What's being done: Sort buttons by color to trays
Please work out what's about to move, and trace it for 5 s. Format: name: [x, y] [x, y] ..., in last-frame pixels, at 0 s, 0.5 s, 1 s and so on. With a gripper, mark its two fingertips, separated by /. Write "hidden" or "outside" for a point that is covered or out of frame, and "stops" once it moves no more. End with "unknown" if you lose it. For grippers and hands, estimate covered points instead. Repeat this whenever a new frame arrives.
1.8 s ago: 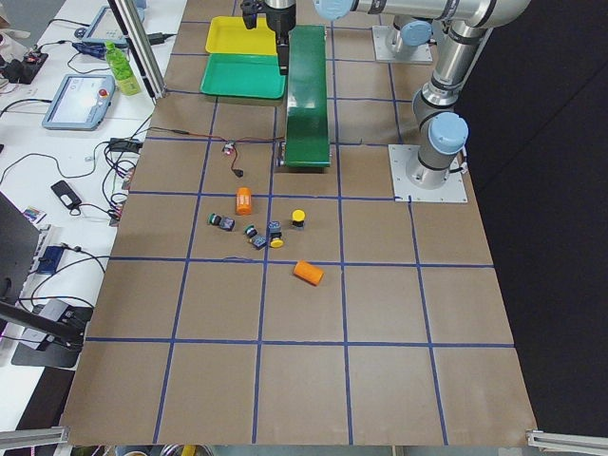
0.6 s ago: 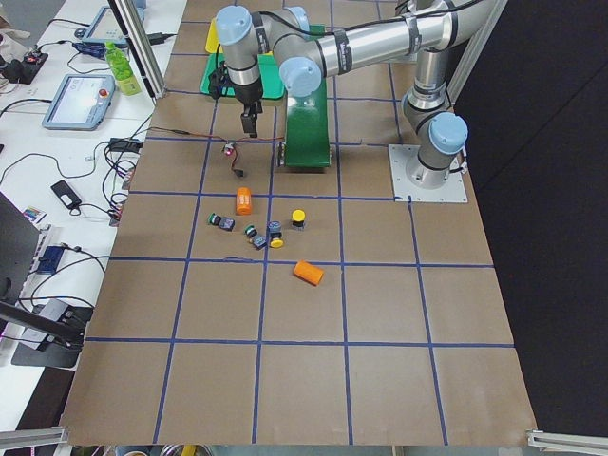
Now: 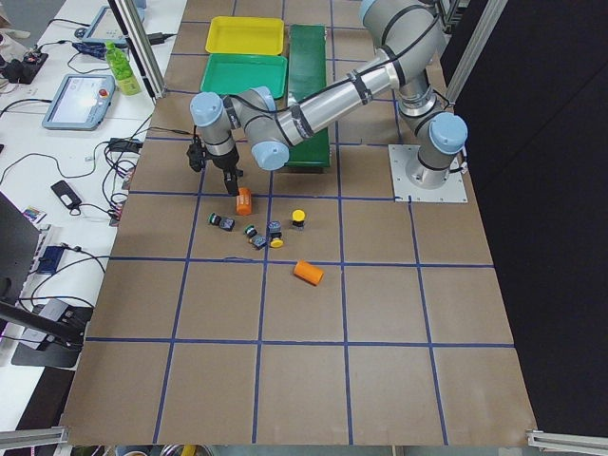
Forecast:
orange cylinder with white print: [244, 200] [244, 200] [245, 199] [246, 197] [254, 187] [279, 162] [303, 137] [303, 133] [299, 133] [300, 129] [303, 126]
robot's left gripper: [237, 195]/[235, 174] [238, 207]/[238, 185] [240, 211]/[240, 189] [244, 210]/[244, 191] [252, 189]/[253, 169] [286, 148]/[287, 130] [304, 140]/[306, 123] [297, 140]/[299, 122] [292, 145]/[292, 125] [272, 192]/[273, 169] [276, 221]/[277, 197]

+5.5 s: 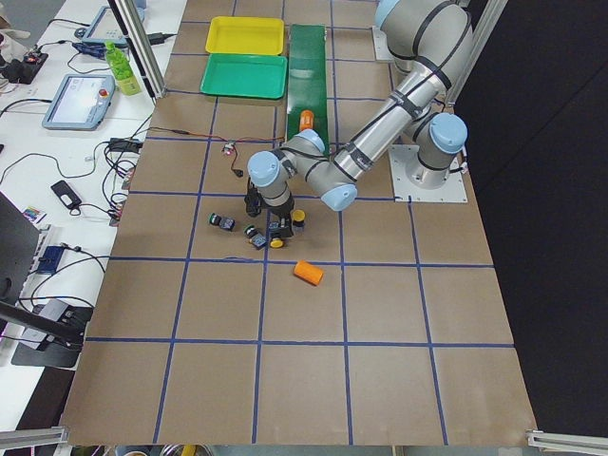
orange cylinder with white print: [306, 123] hidden hidden hidden hidden [308, 105] [307, 103] [307, 100] [308, 96] [308, 93] [308, 91]
yellow push button: [298, 219] [299, 210] [299, 201] [300, 189] [305, 165] [310, 141] [315, 133] [318, 134] hidden hidden hidden
robot's left gripper: [291, 233]/[291, 209] [297, 231]/[297, 214] [299, 219]/[299, 211] [293, 181]/[293, 173] [296, 139]/[297, 133] [306, 139]/[305, 133] [306, 134]/[302, 116] [290, 136]/[288, 116] [280, 188]/[281, 166] [279, 232]/[278, 208] [279, 244]/[278, 220]

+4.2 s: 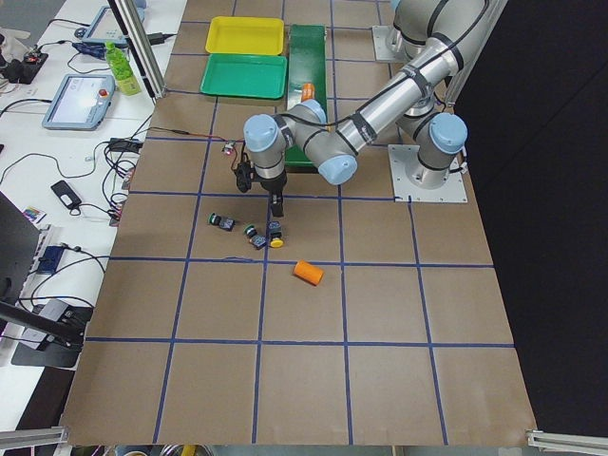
orange cylinder with white print: [308, 95] [308, 92] [308, 90] [308, 87] [308, 83] [308, 80] [308, 77] hidden hidden hidden hidden
yellow push button: hidden hidden hidden [319, 117] [319, 113] [319, 110] [318, 106] [318, 103] [318, 100] [318, 97] [318, 94]
yellow push button: [275, 235] [275, 235] [275, 235] [276, 235] [276, 234] [276, 234] [278, 230] [289, 194] [300, 159] [308, 135] [309, 137]
robot's left gripper: [281, 211]/[281, 188] [279, 239]/[278, 215] [278, 246]/[278, 222] [277, 246]/[277, 222] [274, 245]/[274, 221] [275, 244]/[274, 220] [277, 244]/[277, 221] [282, 220]/[283, 200] [294, 156]/[298, 137] [310, 142]/[315, 125] [304, 142]/[308, 122]

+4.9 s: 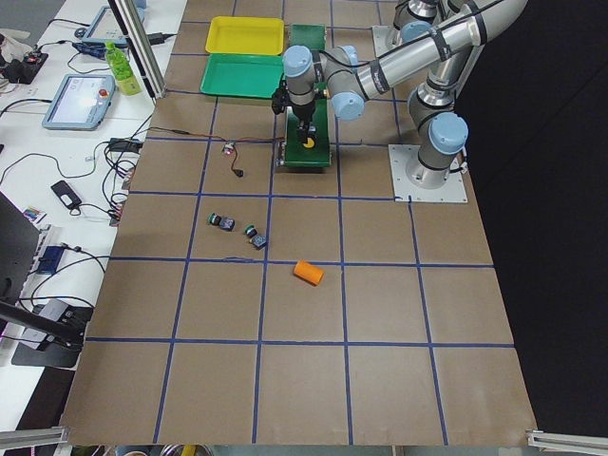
orange cylinder with white print: hidden hidden hidden [308, 59] [308, 56] [308, 54] [308, 51] [308, 48] [308, 45] stops
yellow push button: [318, 94] [318, 91] [318, 89] [318, 86] [317, 82] [317, 80] [317, 77] hidden hidden hidden hidden
yellow push button: [309, 137] hidden hidden hidden [309, 123] [309, 122] [309, 118] hidden hidden hidden hidden
plain orange cylinder: [308, 273] [308, 273] [308, 273] [308, 273] [308, 273] [308, 273] [299, 250] [298, 208] [306, 160] [310, 139] [310, 137]
robot's left gripper: [307, 143]/[311, 123] [295, 143]/[296, 122] [296, 191]/[298, 168] [302, 260]/[308, 235] [305, 282]/[314, 257] [307, 281]/[315, 261] [298, 271]/[305, 258] [288, 204]/[298, 194] [302, 153]/[314, 146] [309, 138]/[322, 135] [312, 141]/[325, 139]
robot's right gripper: outside outside outside outside outside outside outside outside outside outside [310, 6]/outside

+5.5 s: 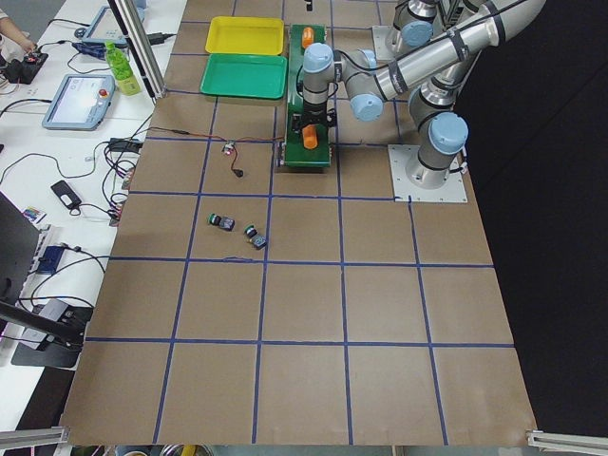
orange cylinder with white print: [308, 38] [308, 36] [308, 34] [308, 32] [308, 30] [308, 28] [308, 25] [308, 22] [308, 20] stops
yellow push button: hidden hidden hidden [317, 58] [317, 56] [312, 51] [296, 40] [279, 28] [263, 19] [258, 27] [252, 34]
plain orange cylinder: [310, 136] [300, 133] [304, 130] [307, 126] [306, 123] [305, 120] [306, 117] [307, 114] [308, 111] [307, 108] [307, 105]
green push button: [255, 237] [255, 237] [255, 237] [255, 237] [255, 237] [258, 230] [271, 199] [284, 168] [296, 141] [303, 139] [310, 136]
robot's left gripper: [302, 137]/[325, 135] [283, 144]/[308, 139] [266, 192]/[288, 177] [260, 233]/[275, 212] [253, 250]/[265, 228] [256, 248]/[263, 234] [264, 225]/[268, 215] [285, 183]/[287, 174] [304, 145]/[304, 137] [315, 145]/[313, 135] [292, 148]/[290, 129]
robot's right gripper: [310, 12]/[314, 2] [311, 26]/[314, 15] [317, 45]/[319, 33] [320, 56]/[322, 44] [317, 62]/[320, 50] [318, 61]/[319, 56] [312, 56]/[313, 51] [285, 32]/[286, 27] [260, 25]/[261, 21] [254, 32]/[254, 28] [254, 32]/[256, 24]

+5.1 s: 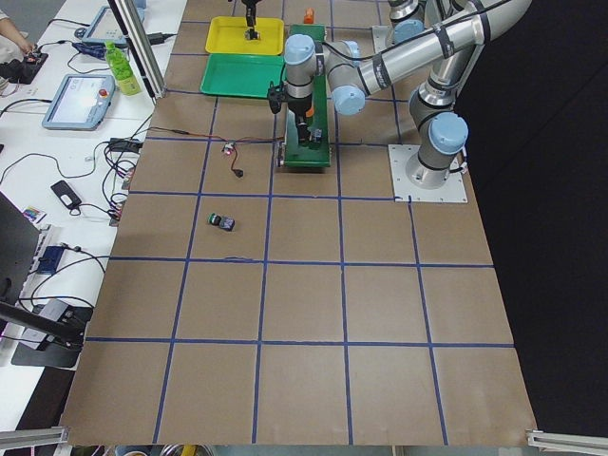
plain orange cylinder: [307, 105] [307, 101] [307, 97] [307, 94] [307, 91] [307, 88] hidden hidden hidden hidden [307, 75]
green push button: [311, 136] [311, 131] [311, 127] [310, 123] [310, 119] [310, 115] [310, 112] [310, 110] [310, 107] [310, 104] [310, 102]
green push button: [221, 222] [221, 222] [221, 222] [224, 217] [230, 205] [236, 193] [262, 169] [288, 145] [304, 130] stops
robot's left gripper: [289, 151]/[287, 132] [243, 195]/[246, 173] [219, 227]/[225, 204] [221, 233]/[227, 211] [226, 229]/[229, 218] [240, 206]/[241, 196] [277, 160]/[277, 151] [304, 137]/[304, 129] [310, 137]/[310, 127] [299, 127]/[299, 108] [290, 93]/[290, 74]
robot's right gripper: [254, 32]/[256, 22] [263, 24]/[269, 12] [277, 17]/[289, 7] [294, 26]/[312, 19] [297, 40]/[315, 34] [297, 52]/[315, 45] [298, 55]/[316, 49] [299, 56]/[317, 49] [302, 57]/[318, 51] [300, 51]/[309, 48] [276, 36]/[284, 32]

